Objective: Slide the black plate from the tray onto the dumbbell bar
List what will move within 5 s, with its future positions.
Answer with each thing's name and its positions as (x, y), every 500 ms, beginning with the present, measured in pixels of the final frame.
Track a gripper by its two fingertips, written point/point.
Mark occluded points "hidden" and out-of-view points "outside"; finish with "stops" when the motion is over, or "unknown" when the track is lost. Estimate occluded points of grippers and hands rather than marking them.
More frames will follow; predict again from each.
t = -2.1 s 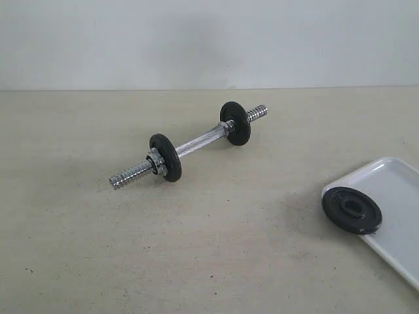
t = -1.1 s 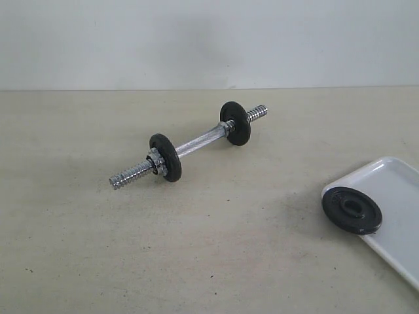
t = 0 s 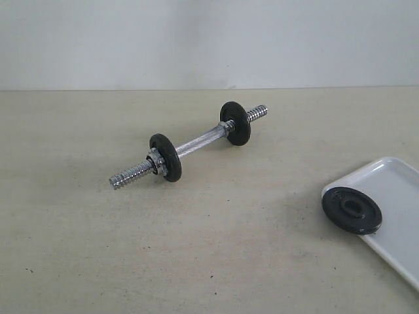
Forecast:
robot's left gripper: outside outside outside outside outside outside outside (63, 84)/(65, 86) (168, 151)/(170, 153) (187, 82)/(203, 101) (182, 113)/(199, 134)
robot's right gripper: outside outside outside outside outside outside outside (416, 55)/(417, 54) (352, 142)/(353, 142) (318, 249)/(318, 248) (314, 252)/(315, 251)

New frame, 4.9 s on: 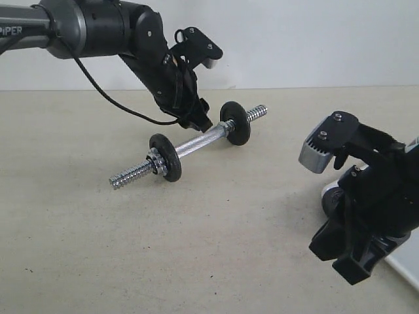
chrome dumbbell with black plates: (195, 144) (195, 144) (195, 144) (195, 144) (194, 143) (197, 123) (196, 113) (200, 95) (233, 93) (223, 141) (223, 142)
robot's left gripper: (182, 108)/(200, 128) (182, 134)/(200, 153) (188, 155)/(195, 163) (188, 153)/(195, 162) (191, 143)/(198, 152) (194, 122)/(202, 130) (194, 112)/(202, 120) (199, 95)/(208, 103) (228, 94)/(237, 103) (227, 140)/(235, 149) (225, 142)/(233, 151)
robot's right gripper: (314, 252)/(314, 251) (317, 253)/(318, 252) (316, 243)/(317, 242) (316, 233)/(317, 232) (318, 219)/(318, 218) (320, 215)/(321, 214) (342, 175)/(343, 174) (337, 129)/(338, 129) (381, 85)/(382, 85) (381, 81)/(382, 81) (382, 86)/(383, 85)

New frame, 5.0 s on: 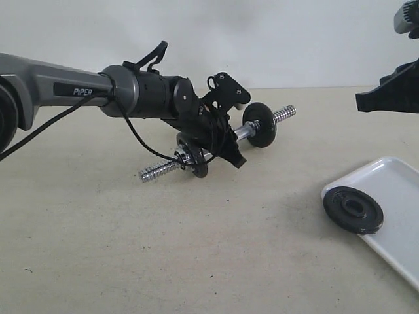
chrome dumbbell with black plates: (223, 142) (215, 149) (209, 154) (209, 154) (209, 154) (209, 154) (206, 154) (192, 156) (187, 161) (185, 164) (181, 165)
robot's left gripper: (225, 142)/(233, 151) (217, 149)/(225, 158) (210, 155)/(218, 164) (210, 154)/(218, 164) (210, 154)/(218, 163) (210, 154)/(218, 163) (210, 154)/(218, 163) (201, 149)/(209, 159) (196, 158)/(204, 168) (194, 160)/(201, 170) (189, 159)/(196, 170)
robot's right gripper: (382, 86)/(383, 85) (383, 87)/(384, 87) (383, 87)/(384, 87) (374, 98)/(375, 98) (333, 111)/(334, 110) (297, 112)/(298, 112) (274, 121)/(275, 120) (248, 130)/(248, 129) (241, 136)/(241, 136) (234, 140)/(234, 140) (230, 147)/(230, 146)

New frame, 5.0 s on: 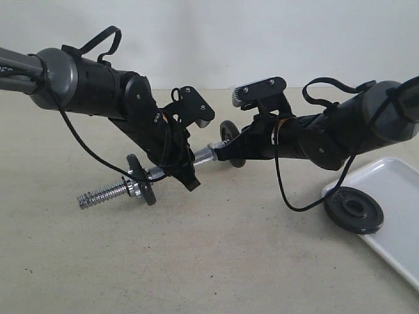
chrome dumbbell with black plates: (181, 165) (176, 165) (173, 176) (182, 169) (192, 162) (199, 156) (197, 156) (187, 158) (170, 175) (152, 195) (116, 237)
robot's left gripper: (189, 159)/(196, 170) (189, 158)/(196, 168) (186, 177)/(194, 187) (196, 175)/(204, 184) (208, 150)/(217, 158) (208, 150)/(217, 158) (207, 149)/(216, 157) (195, 146)/(205, 155) (181, 156)/(192, 165) (162, 183)/(173, 192) (128, 226)/(140, 237)
robot's right gripper: (230, 147)/(230, 146) (221, 145)/(221, 145) (206, 150)/(206, 150) (223, 143)/(224, 142) (251, 135)/(251, 135) (265, 128)/(265, 128) (285, 112)/(286, 112) (285, 111)/(285, 111) (285, 108)/(285, 107) (291, 99)/(291, 99) (300, 107)/(301, 107)

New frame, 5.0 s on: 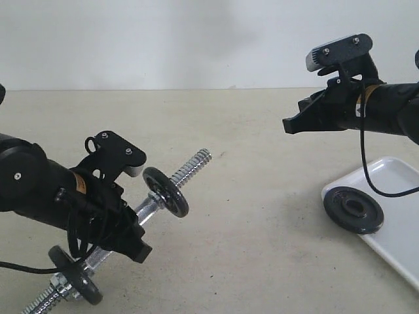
chrome dumbbell with black plates: (116, 237) (110, 244) (105, 249) (105, 250) (105, 250) (105, 250) (104, 250) (102, 250) (101, 251) (95, 254) (84, 259)
robot's left gripper: (128, 226)/(140, 237) (124, 230)/(135, 241) (119, 234)/(131, 245) (118, 235)/(129, 247) (118, 235)/(129, 247) (118, 236)/(129, 247) (118, 236)/(129, 247) (116, 235)/(127, 247) (114, 236)/(125, 248) (113, 237)/(124, 249) (98, 241)/(110, 254)
robot's right gripper: (300, 107)/(301, 107) (299, 106)/(300, 106) (302, 99)/(302, 99) (331, 107)/(331, 106) (338, 114)/(338, 114) (335, 111)/(336, 111) (342, 126)/(343, 126) (353, 149)/(353, 149) (375, 145)/(376, 145) (408, 128)/(409, 127) (408, 125)/(409, 125)

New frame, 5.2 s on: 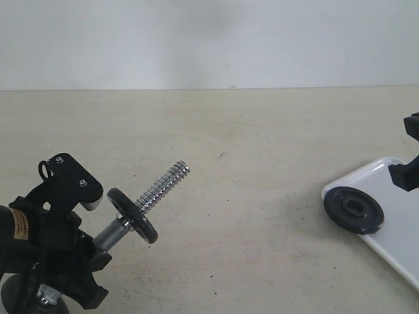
chrome dumbbell with black plates: (80, 262) (75, 266) (64, 277) (58, 285) (59, 285) (71, 273) (91, 254) (109, 237) (112, 234) stops
robot's left gripper: (94, 248)/(106, 261) (92, 250)/(104, 263) (86, 259)/(98, 272) (78, 267)/(89, 282) (77, 268)/(88, 283) (87, 262)/(98, 276) (110, 231)/(122, 243) (121, 221)/(132, 233) stops
robot's right gripper: (408, 125)/(409, 124) (407, 124)/(408, 124) (407, 124)/(408, 123) (407, 123)/(408, 123) (405, 121)/(406, 121) (405, 121)/(406, 121) (407, 124)/(407, 123) outside (378, 191)/(390, 181) outside (393, 182)/(393, 182)

